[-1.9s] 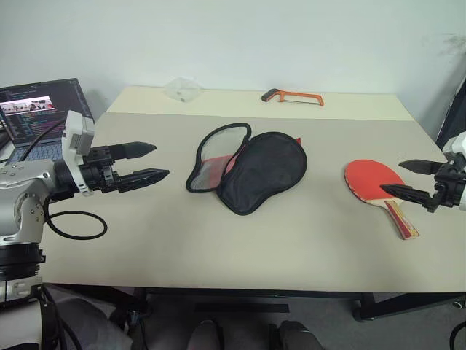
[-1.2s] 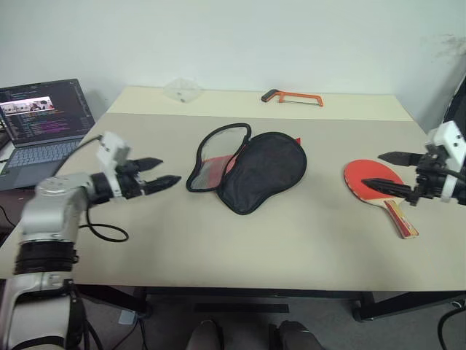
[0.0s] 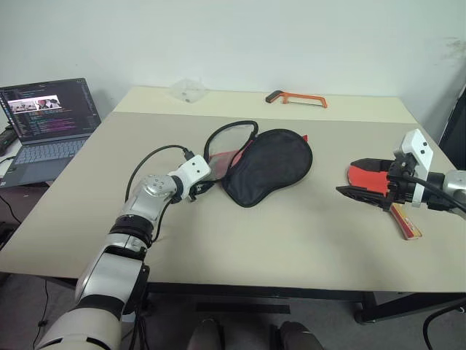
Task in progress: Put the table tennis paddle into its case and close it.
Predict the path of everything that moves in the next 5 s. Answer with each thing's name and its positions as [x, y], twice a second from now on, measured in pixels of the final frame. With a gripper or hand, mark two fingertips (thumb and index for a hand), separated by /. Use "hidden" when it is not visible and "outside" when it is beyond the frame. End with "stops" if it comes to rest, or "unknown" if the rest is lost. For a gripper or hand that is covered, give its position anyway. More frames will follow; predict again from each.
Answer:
black and red paddle case: [254, 162] [264, 160] [282, 171] [278, 166] [287, 164] [298, 171] [300, 169] [299, 167] [296, 166] [291, 166] [286, 166]
left gripper: [215, 172]/[220, 179] [229, 170]/[231, 173] [250, 188]/[252, 192] [244, 184]/[246, 187] [253, 184]/[255, 187] [266, 187]/[268, 192] [262, 181]/[266, 191] [245, 170]/[249, 195] [206, 176]/[214, 203] [189, 179]/[199, 205] [189, 178]/[199, 203]
right gripper: [350, 163]/[336, 188] [350, 162]/[335, 186] [348, 158]/[333, 182] [348, 158]/[332, 182] [347, 157]/[332, 182] [345, 150]/[330, 174] [345, 146]/[329, 169] [332, 169]/[325, 170] [320, 190]/[316, 184] [312, 194]/[308, 189] [304, 191]/[302, 187]

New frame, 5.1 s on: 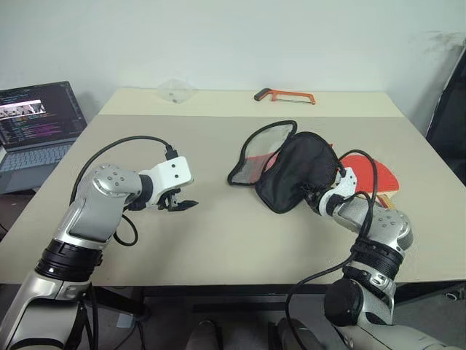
black and red paddle case: [285, 166] [284, 160] [285, 154] [292, 155] [296, 158] [296, 159] [296, 159] [303, 160] [300, 156] [271, 149] [255, 152]
red table tennis paddle: [373, 187] [373, 187] [376, 187] [374, 186] [374, 186] [381, 190] [379, 188] [387, 191] [384, 190] [381, 188] [377, 187]
blue and white plush keychain: hidden hidden hidden [282, 152] [285, 152] [290, 152] [289, 152] [297, 153] [295, 151] hidden hidden
left gripper: [189, 177]/[199, 203] [189, 175]/[198, 200] [187, 175]/[197, 200] [187, 175]/[197, 200] [187, 175]/[197, 200] [230, 176]/[244, 192] [259, 182]/[267, 203] [277, 183]/[282, 198] [285, 182]/[287, 185] [239, 183]/[241, 186] [217, 186]/[219, 190]
right gripper: [303, 190]/[301, 187] [299, 172]/[297, 168] [310, 170]/[308, 167] [325, 172]/[323, 170] [330, 172]/[328, 177] [360, 138]/[338, 151] [359, 148]/[335, 159] [357, 149]/[332, 159] [355, 149]/[331, 158] [352, 148]/[328, 158] [317, 147]/[308, 144]

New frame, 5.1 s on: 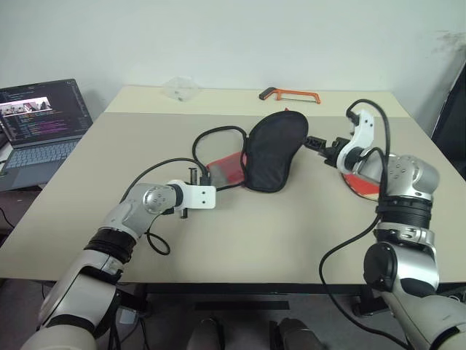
black and red paddle case: [253, 153] [241, 153] [236, 154] [232, 155] [219, 129] [206, 102] [215, 109] [241, 134] [262, 149] [264, 157] [268, 159]
blue and white plush keychain: hidden hidden hidden hidden hidden [234, 152] [231, 149] [228, 146] [227, 145] [228, 144] [232, 145]
left gripper: [213, 187]/[216, 190] [202, 186]/[207, 195] [194, 187]/[201, 202] [183, 182]/[192, 203] [179, 181]/[189, 201] [175, 179]/[186, 198] [177, 179]/[186, 198] [181, 180]/[190, 198] [182, 180]/[191, 199] [182, 180]/[191, 199] [189, 175]/[199, 195]
right gripper: [308, 147]/[303, 141] [290, 154]/[284, 147] [272, 159]/[267, 151] [258, 157]/[253, 152] [234, 116]/[231, 111] [211, 75]/[208, 71] [229, 90]/[226, 86] [276, 128]/[274, 125] [304, 151]/[302, 148] [313, 166]/[311, 163] [382, 144]/[360, 147]

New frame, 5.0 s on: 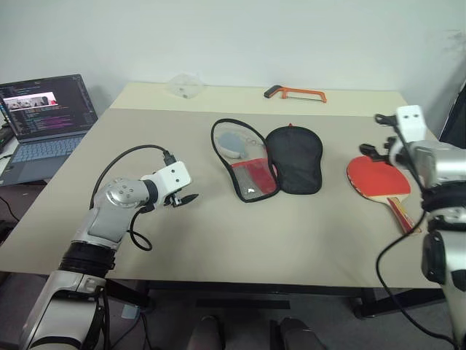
black and red paddle case: [268, 159] [261, 159] [261, 159] [259, 159] [261, 159] [258, 159] [258, 159] [261, 159] [265, 159] [278, 157] [296, 154]
red table tennis paddle: [382, 187] [373, 184] [372, 183] [349, 164] [292, 121] [286, 143] [280, 152] [283, 152] [287, 152] [295, 152] [292, 152]
blue and white plush keychain: [232, 145] [225, 146] [225, 146] [223, 146] [225, 145] [222, 145] [222, 145] [225, 145] [229, 145] [238, 144] [235, 144]
left gripper: [189, 175]/[199, 195] [198, 174]/[206, 199] [202, 172]/[210, 196] [199, 172]/[208, 196] [200, 172]/[209, 196] [199, 178]/[208, 202] [195, 177]/[205, 201] [198, 174]/[208, 195] [208, 172]/[217, 187] [249, 166]/[253, 171] [291, 149]/[295, 154]
right gripper: [382, 144]/[360, 147] [409, 195]/[383, 196] [383, 195]/[368, 199] [357, 179]/[352, 182] [299, 139]/[294, 141] [290, 154]/[285, 157] [288, 160]/[280, 163] [304, 159]/[289, 172] [312, 160]/[296, 183] [305, 159]/[288, 184] [326, 152]/[306, 170]

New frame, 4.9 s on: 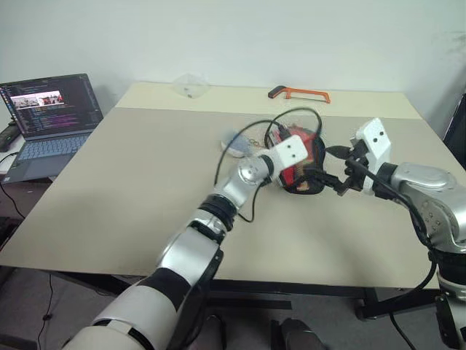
black and red paddle case: [297, 153] [293, 155] [290, 156] [283, 155] [279, 163] [276, 182] [272, 201] [270, 218] [270, 229] [274, 229] [278, 231]
red table tennis paddle: [293, 152] [290, 153] [287, 154] [280, 153] [277, 160] [274, 178] [271, 196] [269, 213] [269, 223] [272, 222] [275, 225]
blue and white plush keychain: [236, 144] [233, 145] [231, 146] [224, 147] [221, 148] [219, 152] [218, 156] [204, 174] [198, 191] [202, 188] [208, 187]
left gripper: [296, 151]/[300, 156] [270, 140]/[276, 147] [221, 149]/[234, 173] [205, 162]/[220, 189] [204, 163]/[219, 190] [205, 163]/[219, 191] [205, 164]/[219, 192] [206, 164]/[220, 192] [206, 162]/[219, 191] [202, 154]/[217, 181] [210, 169]/[222, 194]
right gripper: [325, 149]/[304, 171] [328, 166]/[317, 167] [325, 179]/[319, 172] [307, 180]/[301, 172] [289, 191]/[285, 183] [289, 215]/[286, 209] [290, 240]/[287, 235] [290, 262]/[288, 258] [291, 265]/[286, 264] [294, 202]/[277, 218] [278, 201]/[259, 212]

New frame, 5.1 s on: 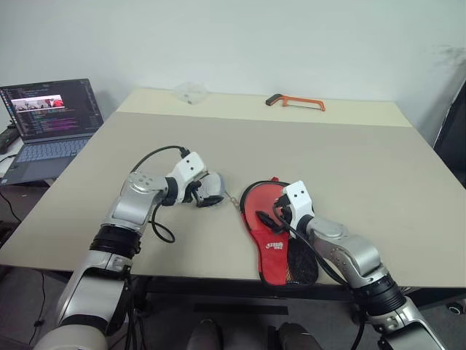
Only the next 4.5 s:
blue and white plush keychain: [210, 187] [213, 185] [230, 177] [258, 174] [287, 162] [285, 168] stops
white handheld controller: hidden hidden hidden [36, 118] [64, 143] [26, 166] hidden hidden hidden hidden
left gripper: [212, 173]/[224, 198] [218, 175]/[226, 192] [233, 172]/[236, 182] [262, 167]/[262, 179] [288, 154]/[291, 169] [289, 159]/[290, 174] [283, 159]/[285, 177] [258, 146]/[269, 170] [235, 151]/[247, 172] [256, 178]/[269, 197]
right gripper: [274, 203]/[256, 212] [274, 204]/[256, 212] [275, 206]/[258, 215] [272, 211]/[255, 222] [271, 214]/[254, 225] [267, 214]/[250, 226] [265, 213]/[248, 227] [268, 212]/[253, 229] [284, 193]/[271, 218] [302, 149]/[282, 163]
human hand on the left: outside outside outside [47, 131]/[43, 103] [73, 160]/[82, 134] [29, 162]/[50, 154] [1, 165]/[18, 166] outside outside outside

